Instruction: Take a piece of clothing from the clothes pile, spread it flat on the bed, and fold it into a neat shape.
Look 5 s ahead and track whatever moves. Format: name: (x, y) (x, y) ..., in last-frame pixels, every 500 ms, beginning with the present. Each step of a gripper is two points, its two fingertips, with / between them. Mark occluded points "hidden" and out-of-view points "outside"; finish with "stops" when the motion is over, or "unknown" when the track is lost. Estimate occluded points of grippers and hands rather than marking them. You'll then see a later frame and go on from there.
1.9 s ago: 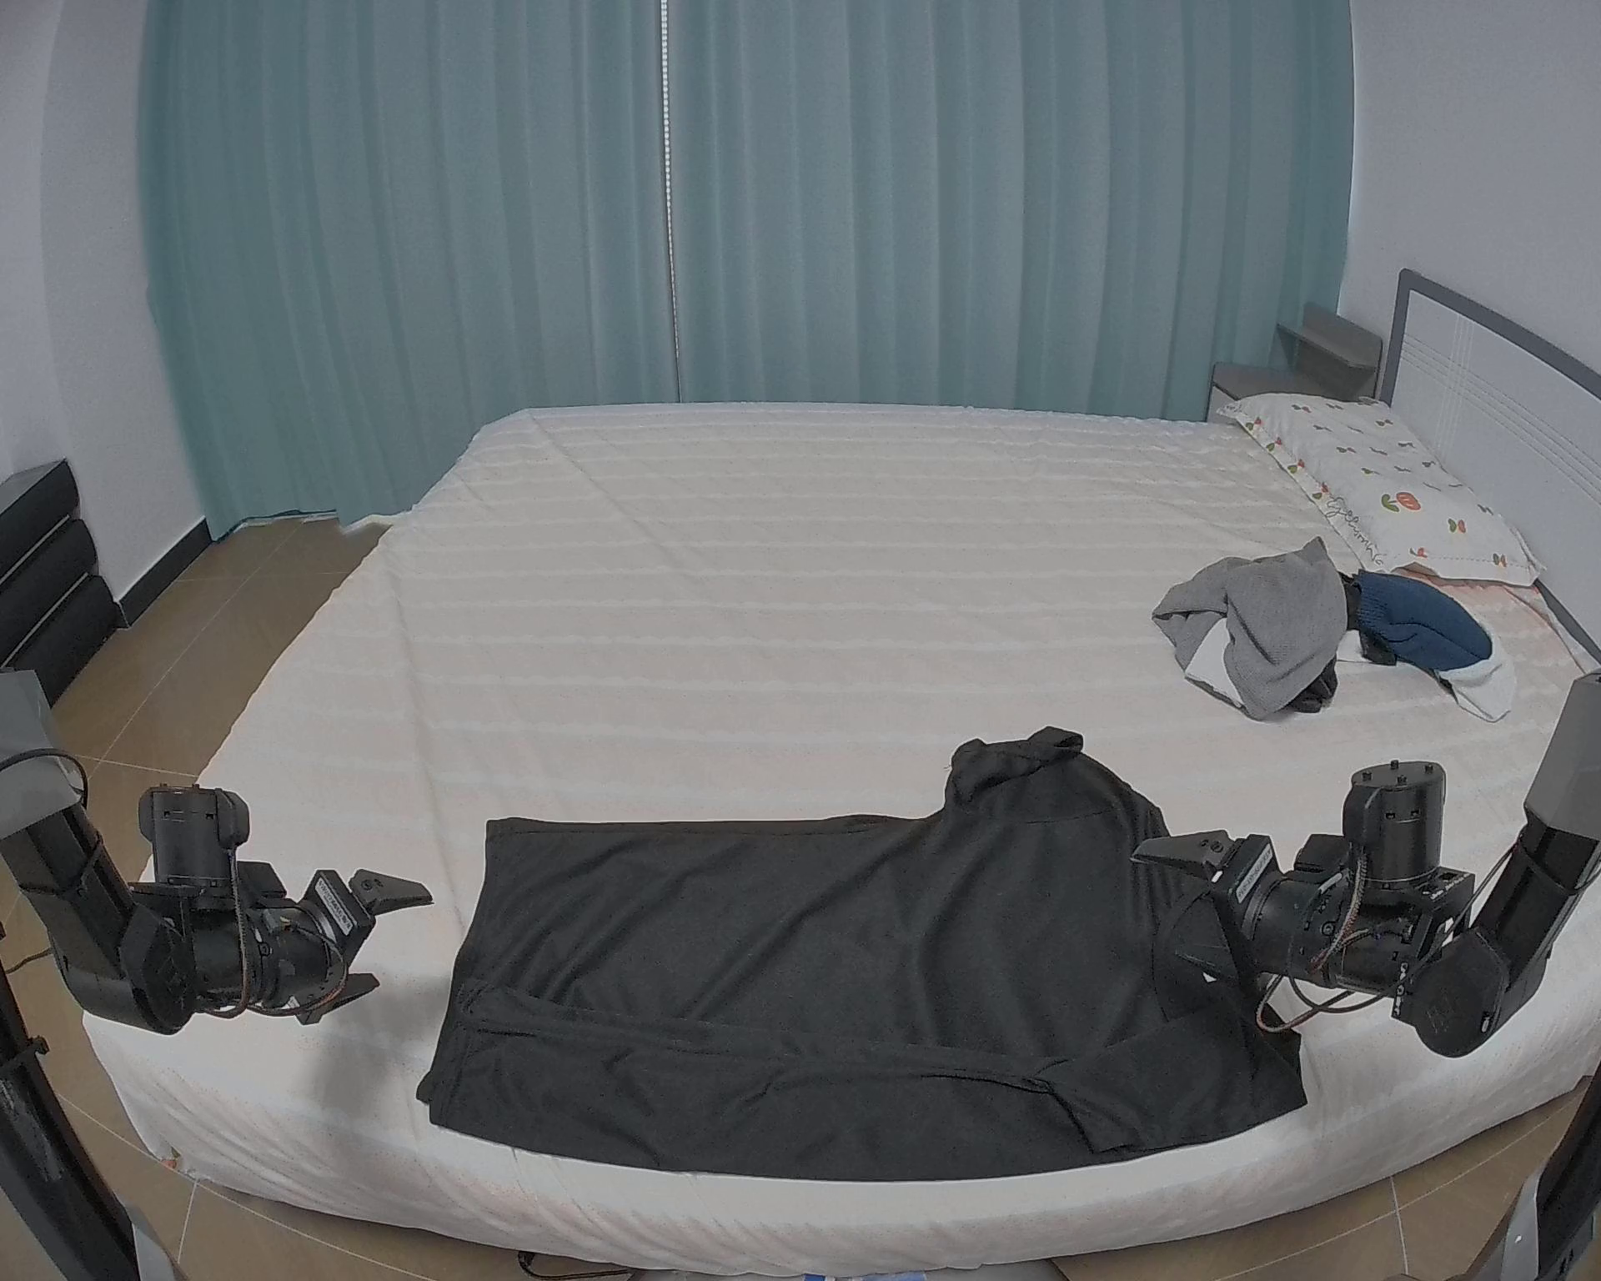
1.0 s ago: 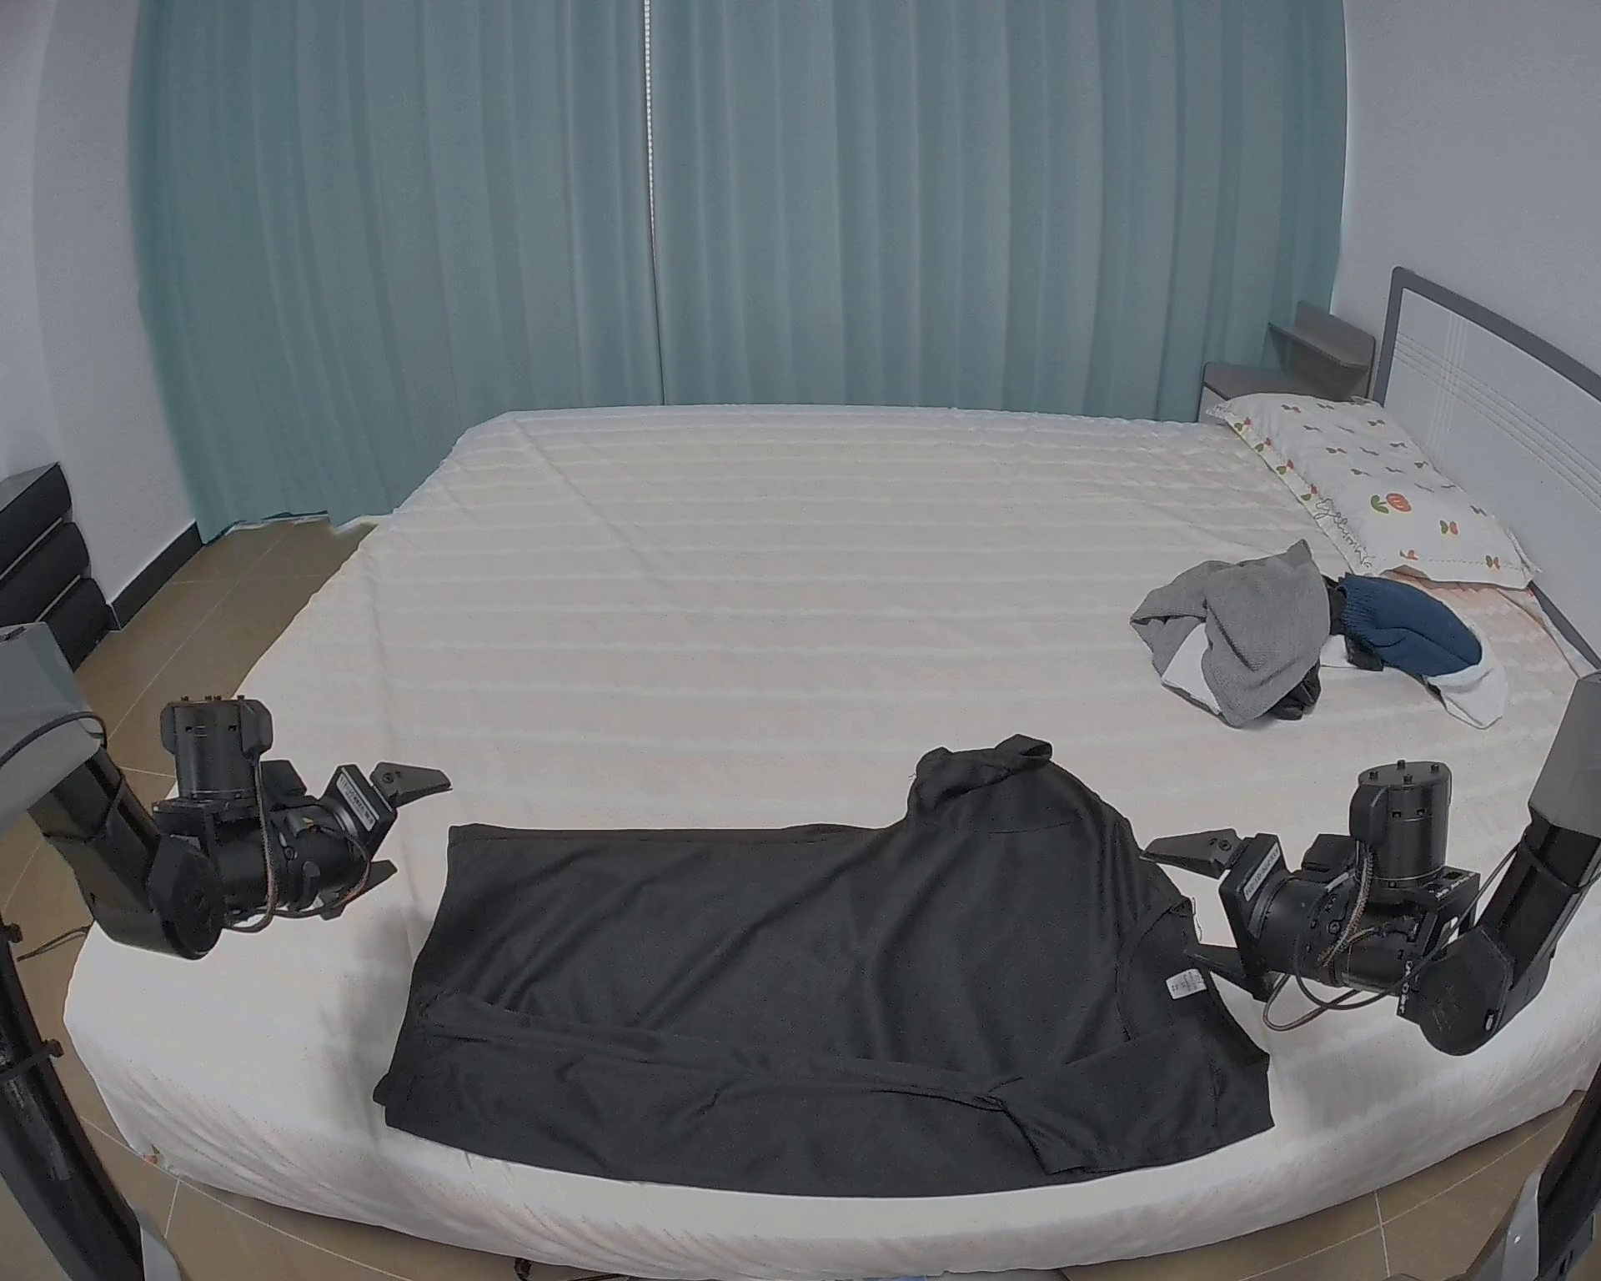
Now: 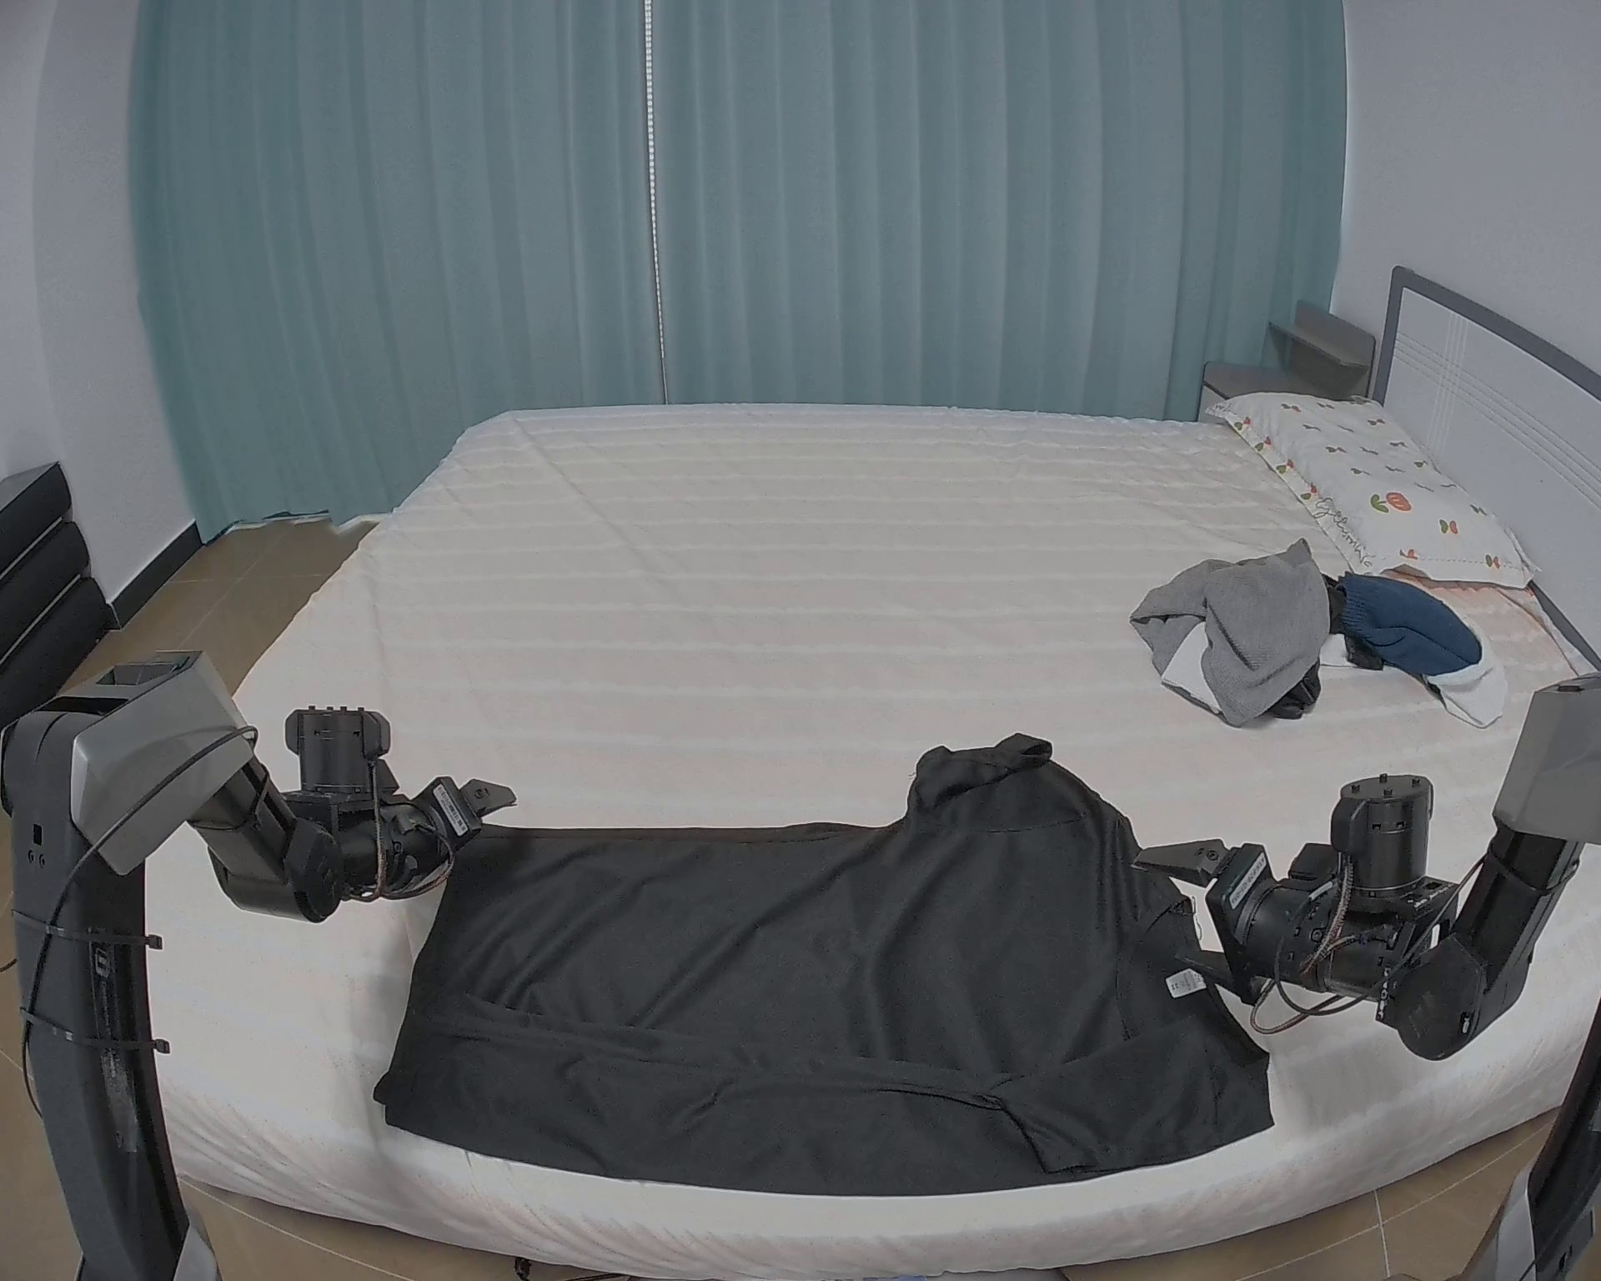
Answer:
black shirt: (848, 993) (848, 993) (843, 988) (841, 986) (839, 986) (838, 986) (832, 974) stops
robot's left gripper: (447, 853)/(515, 798) (473, 816)/(477, 813) (443, 808)/(447, 804) (434, 805)/(438, 802) (435, 806)/(439, 803) (435, 805)/(439, 801) (429, 790)/(433, 786) (423, 783)/(426, 779) (421, 780)/(424, 777) (414, 773)/(418, 769) (402, 796)/(406, 792)
robot's right gripper: (1144, 850)/(1182, 941) (1142, 831)/(1179, 922) (1104, 799)/(1156, 873) (1096, 748)/(1160, 803) (1065, 743)/(1132, 790) (1098, 786)/(1102, 788) (1136, 747)/(1139, 750) (1147, 755)/(1151, 759) (1158, 759)/(1162, 763) (1139, 748)/(1142, 751) (1157, 776)/(1161, 779)

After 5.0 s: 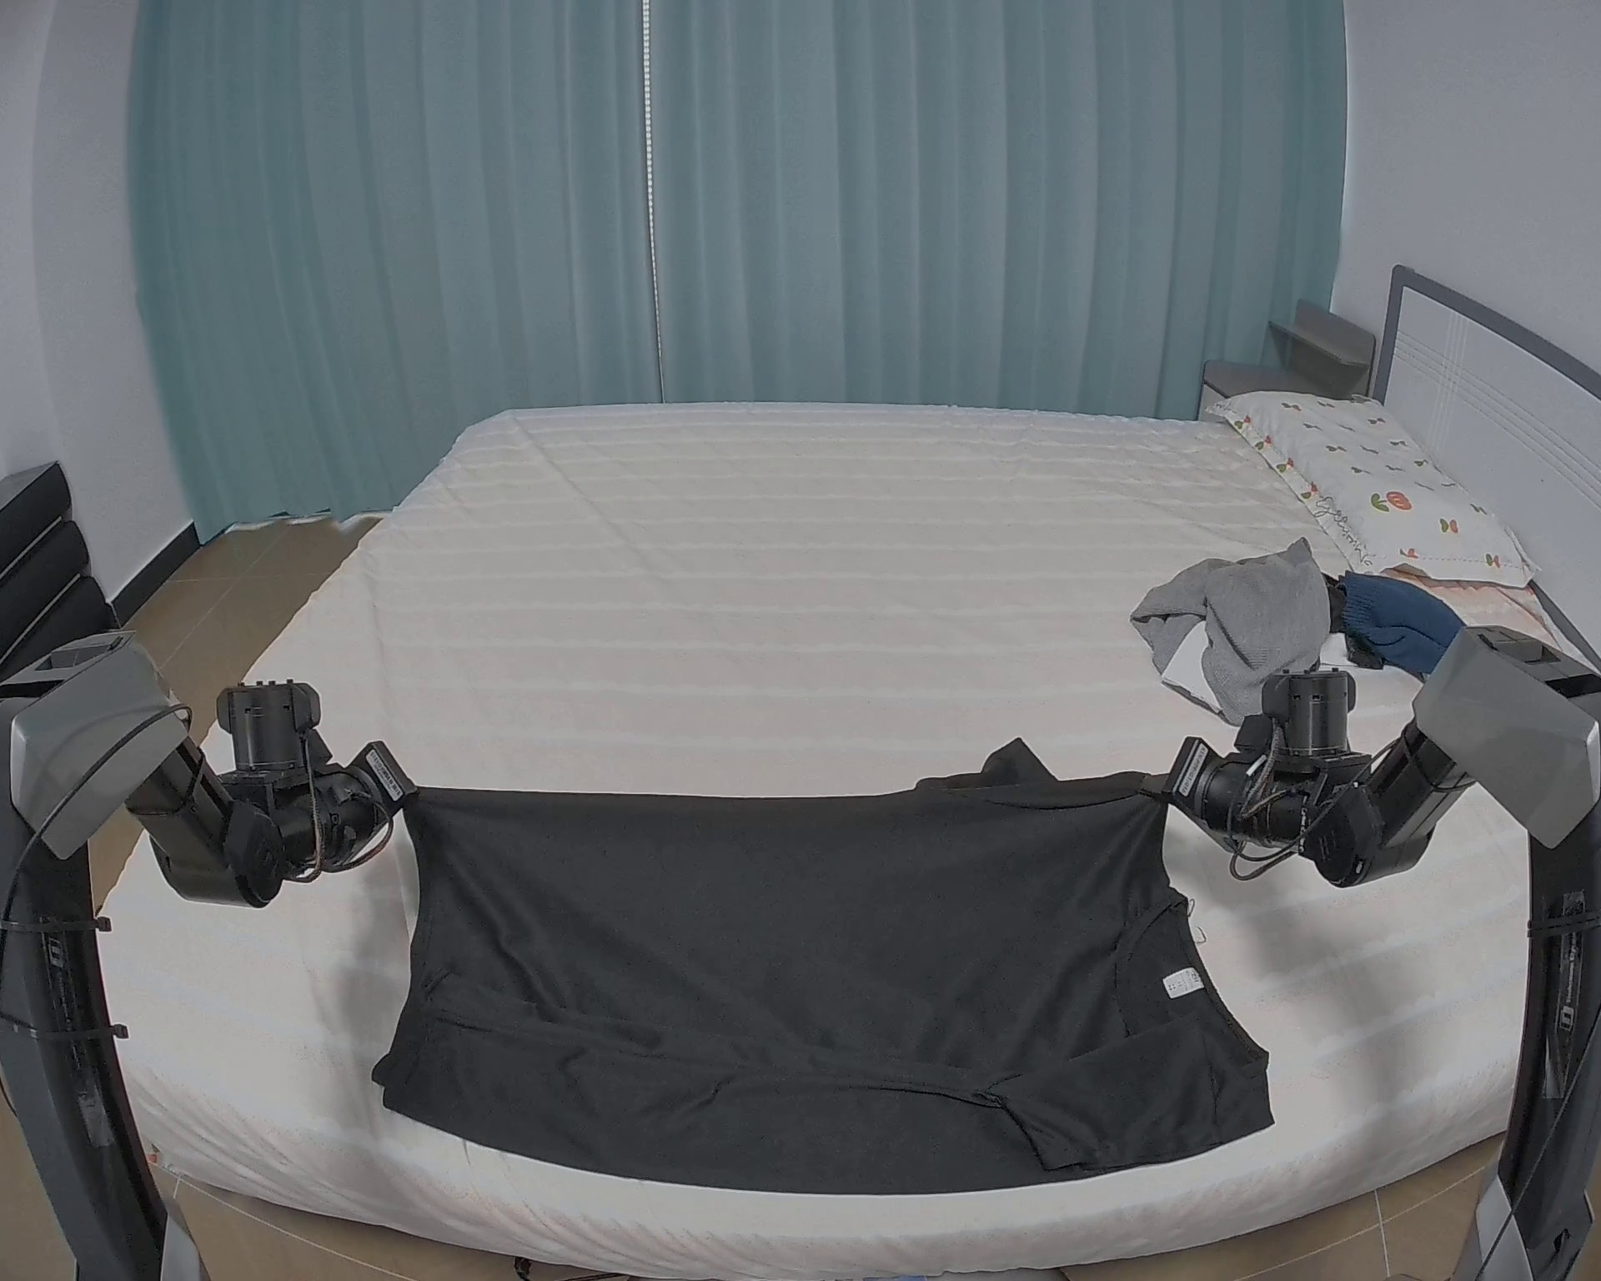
black shirt: (825, 968) (825, 993) (821, 971) (822, 983) (825, 996) (830, 1008) (831, 1029) (833, 1043) stops
robot's left gripper: (402, 796)/(406, 792) (387, 824)/(391, 821) (410, 784)/(414, 780) (431, 808)/(434, 805) (422, 826)/(425, 823) (406, 850)/(410, 846) (387, 897)/(392, 895) (370, 953)/(375, 953) (348, 999)/(411, 993) (318, 961)/(397, 935) (362, 944)/(424, 880)
robot's right gripper: (1157, 776)/(1161, 779) (1170, 807)/(1174, 810) (1144, 761)/(1147, 763) (1126, 782)/(1129, 785) (1137, 797)/(1140, 800) (1157, 849)/(1160, 851) (1186, 908)/(1189, 910) (1201, 987)/(1205, 988) (1198, 998)/(1220, 1001) (1204, 902)/(1260, 933) (1188, 826)/(1227, 892)

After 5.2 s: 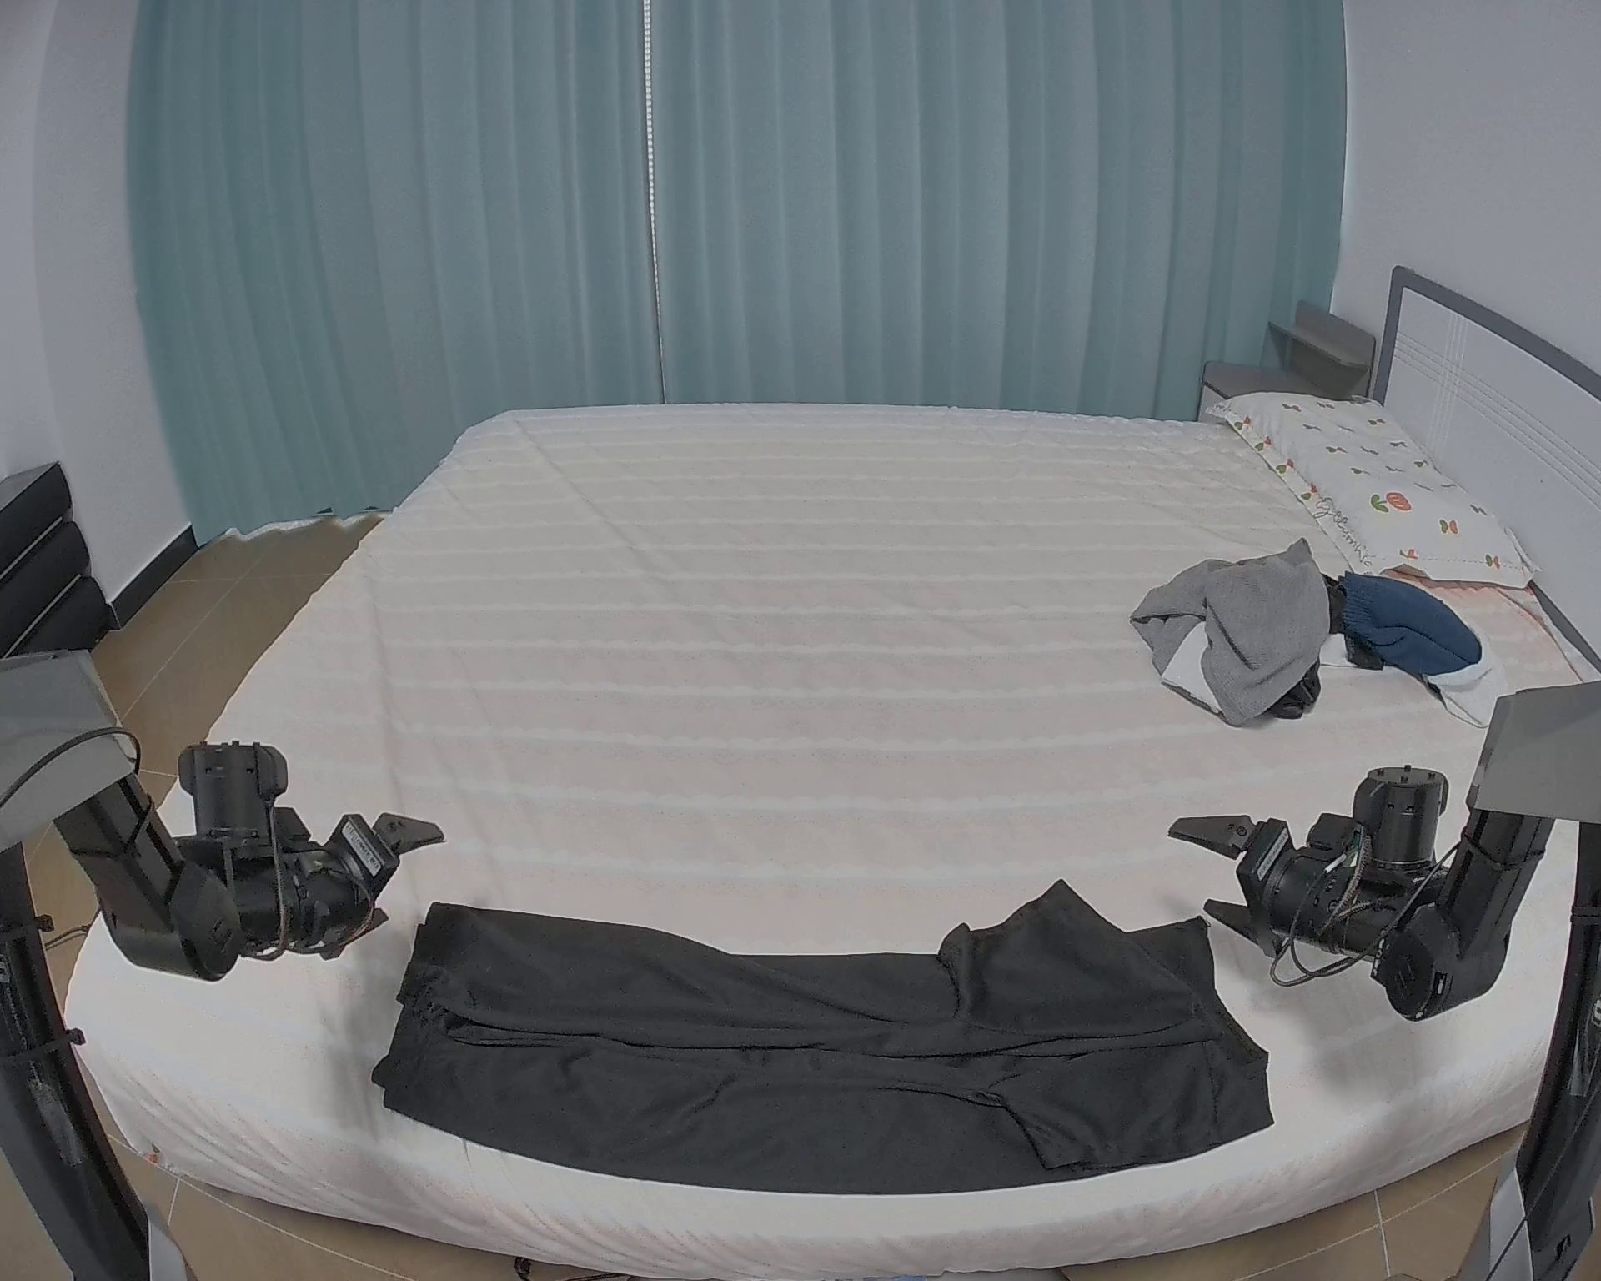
robot's left gripper: (393, 904)/(446, 824) (424, 927)/(484, 858) (447, 915)/(450, 911) (425, 913)/(429, 909) (423, 912)/(426, 909) (419, 912)/(422, 909) (419, 912)/(422, 909) (419, 912)/(422, 909) (419, 912)/(422, 909) (412, 910)/(415, 906) (406, 884)/(409, 880)
robot's right gripper: (1174, 819)/(1205, 896) (1172, 841)/(1203, 917) (1181, 849)/(1215, 921) (1177, 869)/(1206, 921) (1199, 885)/(1201, 888) (1206, 889)/(1217, 908) (1172, 886)/(1214, 949) (1161, 901)/(1206, 958) (1183, 923)/(1187, 929) (1204, 901)/(1206, 904) (1211, 875)/(1213, 878)

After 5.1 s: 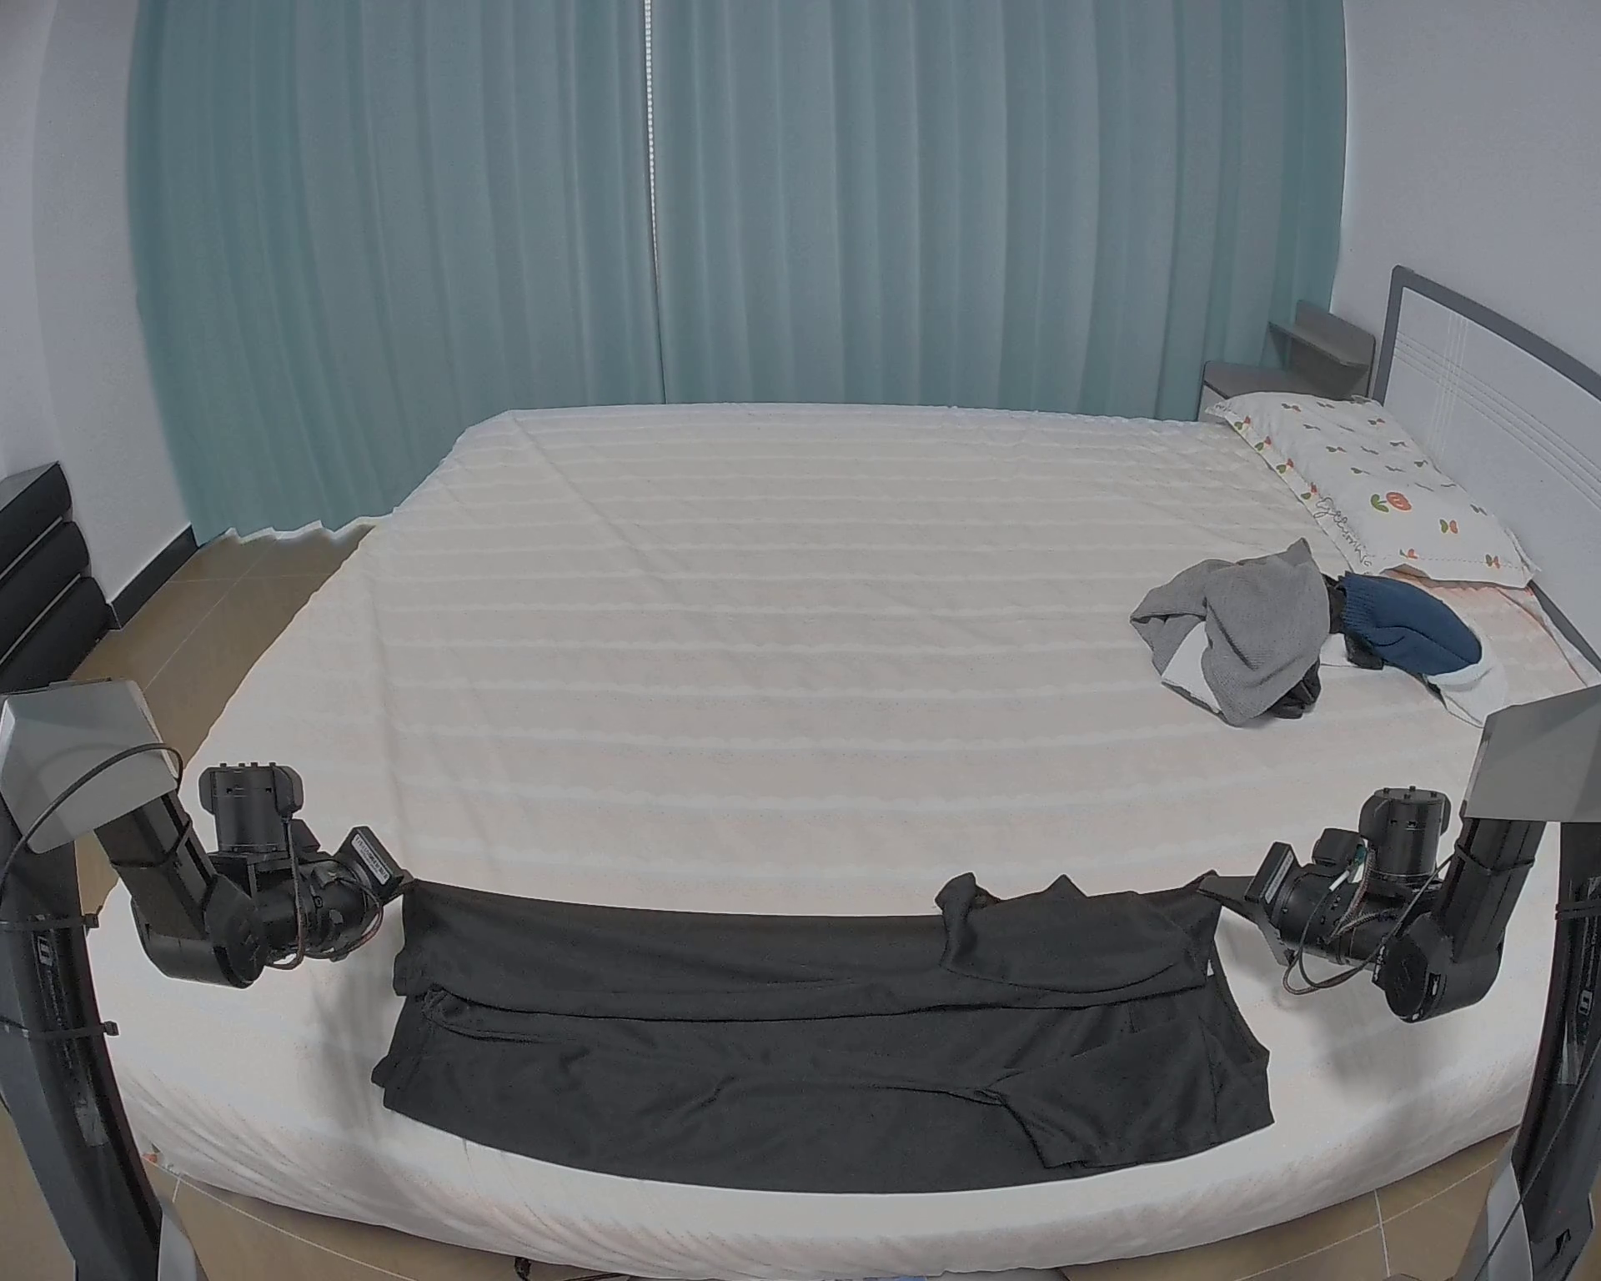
robot's left gripper: (407, 884)/(410, 880) (394, 910)/(431, 863) (379, 937)/(434, 866) (383, 989)/(448, 917) (411, 975)/(436, 951) (396, 902)/(400, 899) (389, 870)/(393, 865) (389, 865)/(393, 861) (390, 867)/(394, 862) (390, 856)/(393, 852) (386, 779)/(389, 775)
robot's right gripper: (1210, 874)/(1212, 877) (1201, 871)/(1211, 887) (1203, 839)/(1236, 910) (1178, 872)/(1220, 944) (1170, 874)/(1216, 946) (1129, 909)/(1185, 987) (1105, 915)/(1161, 1002) (1092, 929)/(1153, 1013) (1093, 924)/(1151, 1006) (1134, 930)/(1137, 935) (1151, 788)/(1154, 793)

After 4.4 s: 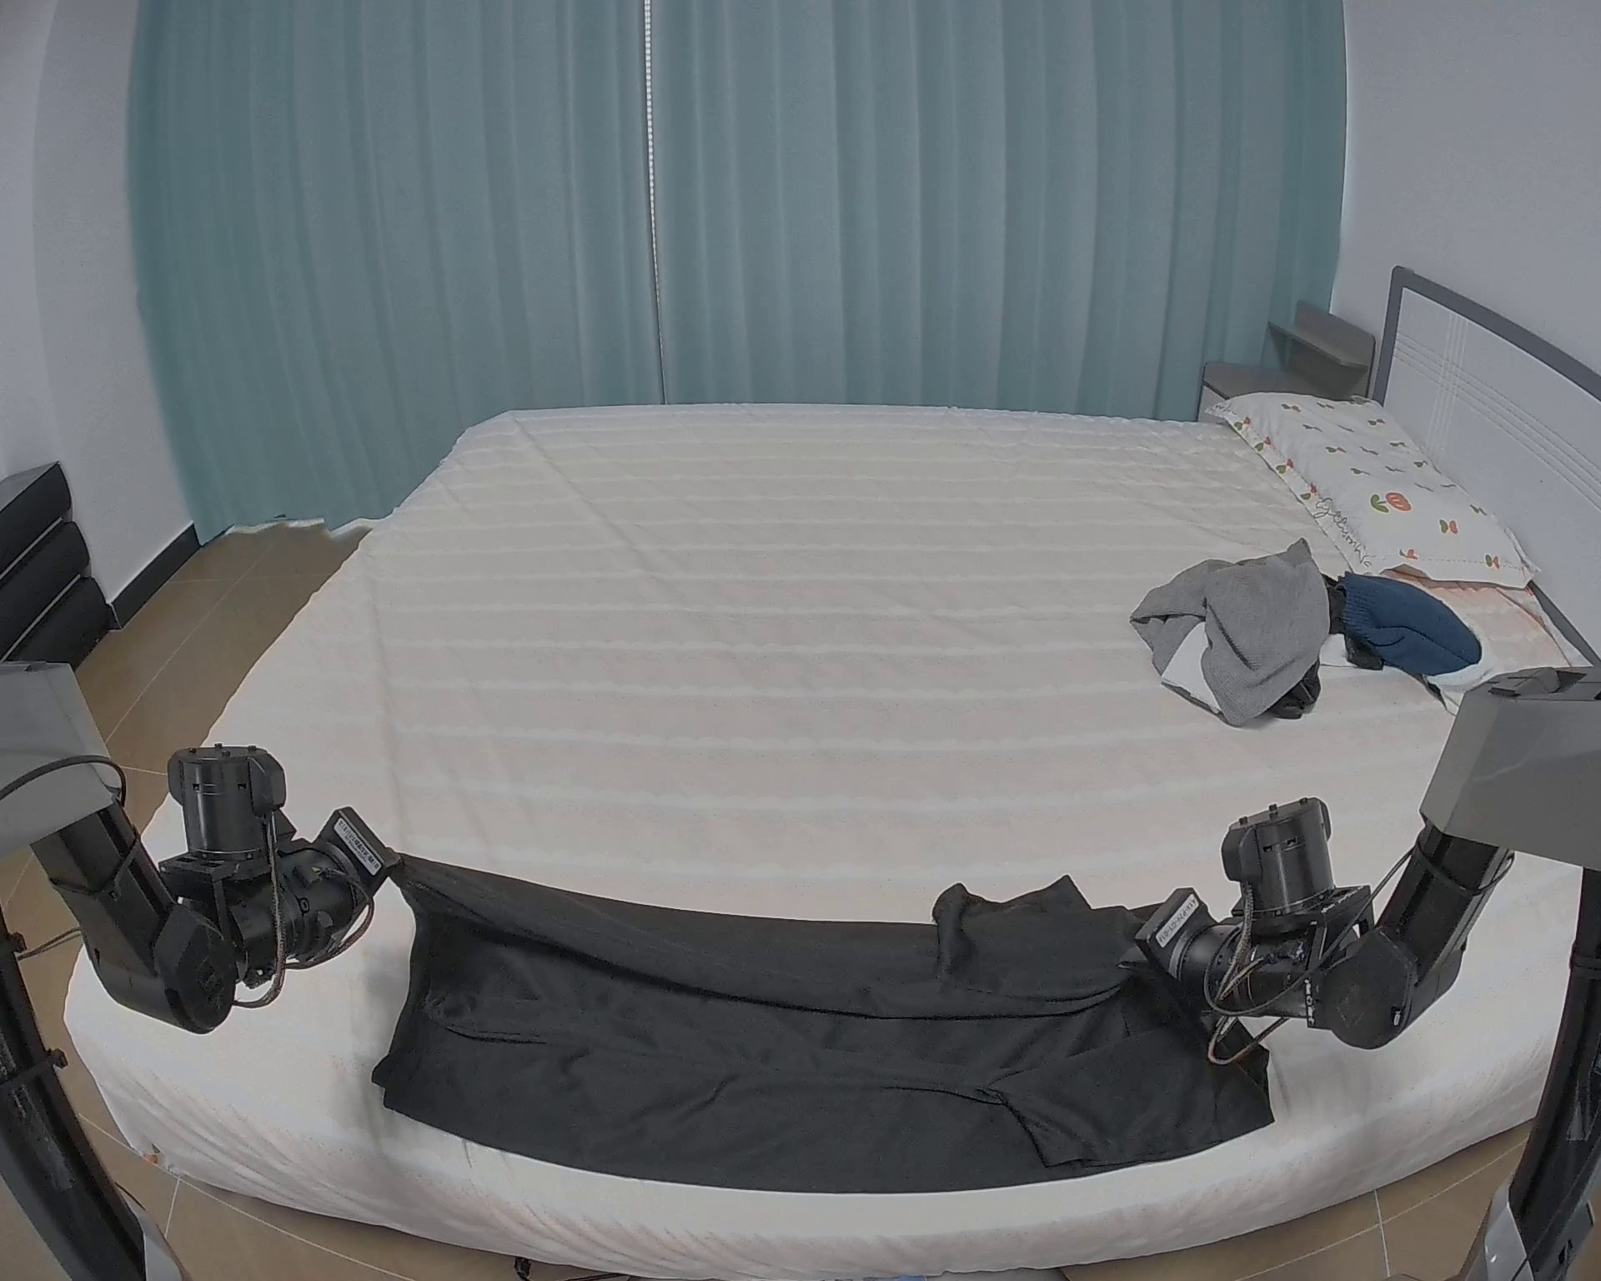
robot's left gripper: (390, 861)/(393, 856) (388, 785)/(391, 780) (381, 892)/(385, 890) (377, 961)/(382, 959) (354, 992)/(415, 979) (340, 972)/(424, 938) (367, 959)/(434, 899) (369, 952)/(433, 890) (368, 949)/(432, 887) (375, 931)/(433, 861) (404, 905)/(462, 837)
robot's right gripper: (1132, 941)/(1136, 946) (1149, 781)/(1151, 786) (1158, 907)/(1162, 911) (1160, 983)/(1165, 986) (1135, 978)/(1191, 1009) (1147, 881)/(1219, 939) (1117, 885)/(1182, 934) (1133, 958)/(1159, 972) (1172, 993)/(1175, 995) (1154, 1000)/(1200, 1021) (1200, 887)/(1256, 945)

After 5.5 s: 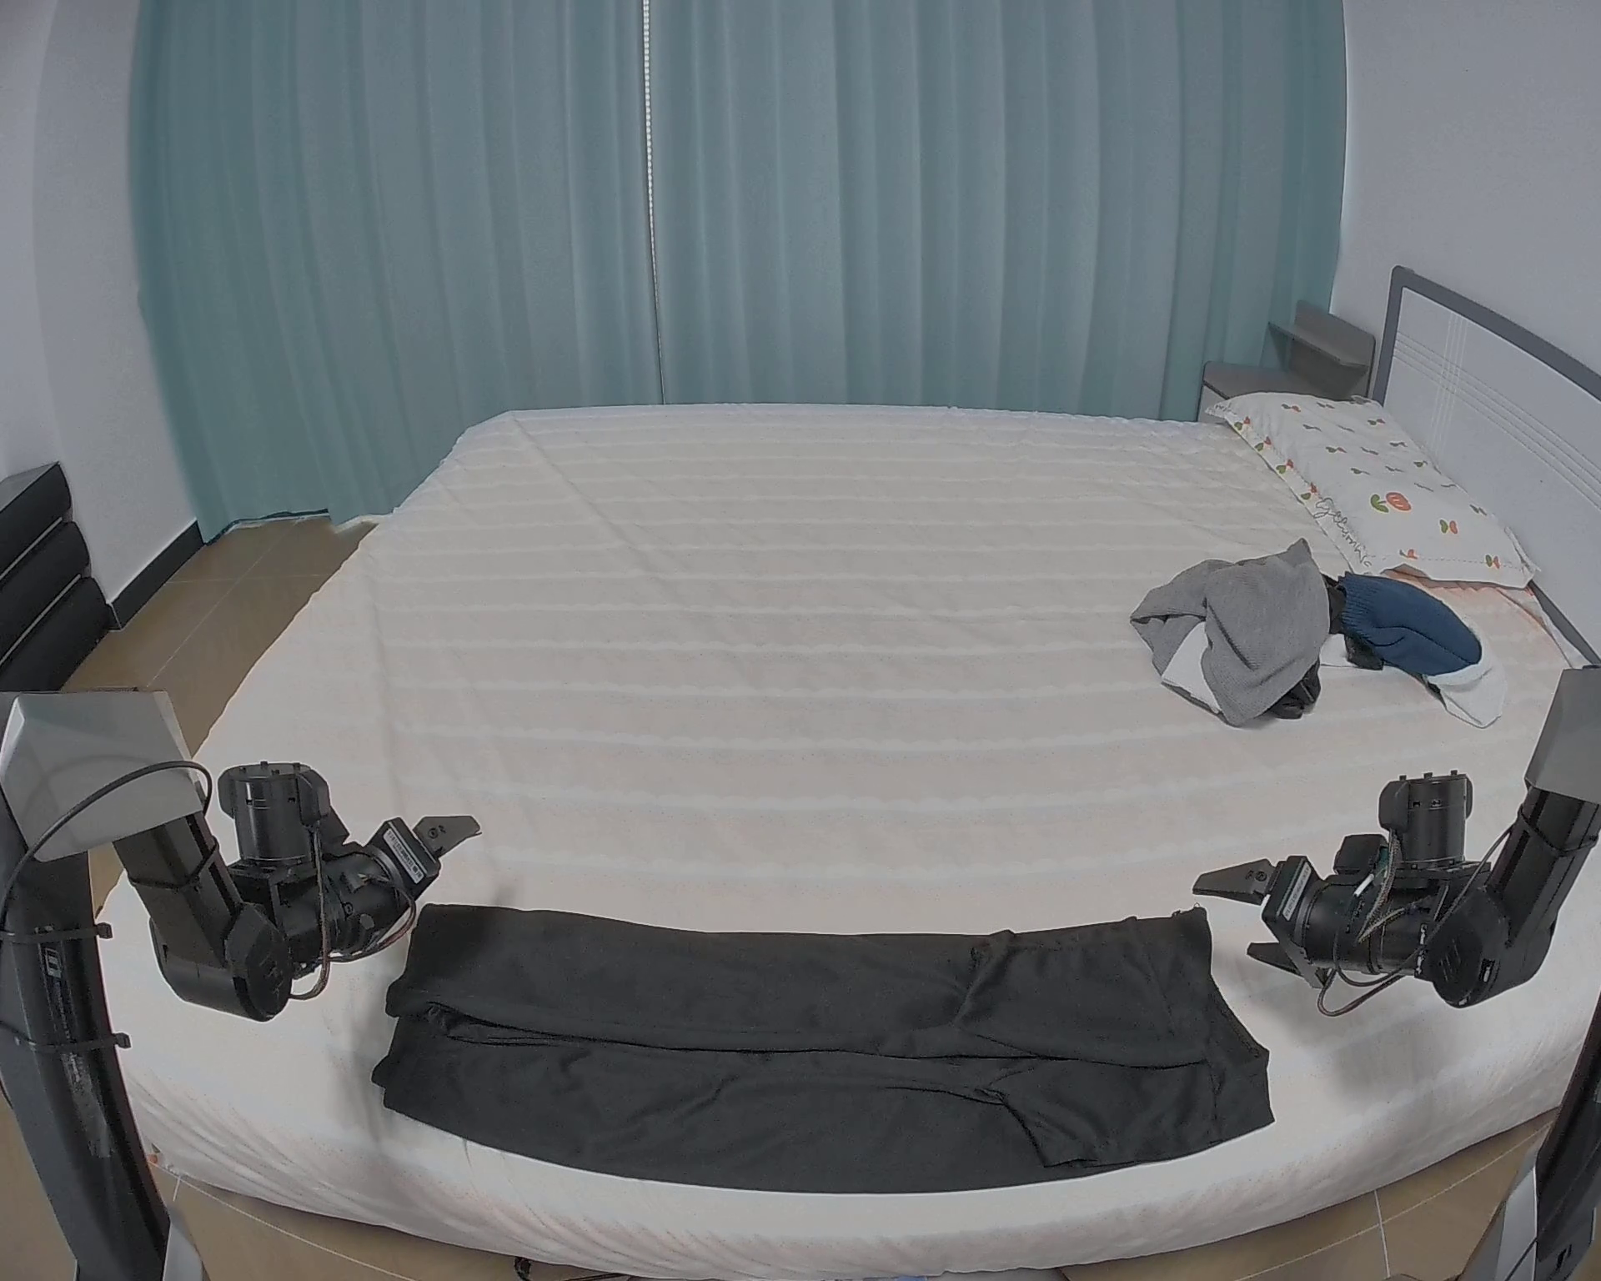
black shirt: (825, 1048) (825, 1048) (825, 1048) (825, 1048) (825, 1035) (825, 1021) (827, 999) (830, 971) stops
robot's left gripper: (415, 896)/(474, 832) (431, 915)/(477, 868) (443, 897)/(446, 894) (438, 900)/(441, 897) (419, 920)/(456, 879) (372, 938)/(420, 863) (394, 987)/(449, 915) (407, 1013)/(471, 953) (417, 1013)/(421, 1010) (396, 1018)/(418, 1008) (345, 961)/(418, 906)
robot's right gripper: (1201, 875)/(1252, 938) (1190, 867)/(1240, 931) (1167, 874)/(1208, 921) (1184, 886)/(1187, 889) (1176, 861)/(1206, 902) (1202, 819)/(1229, 905) stops

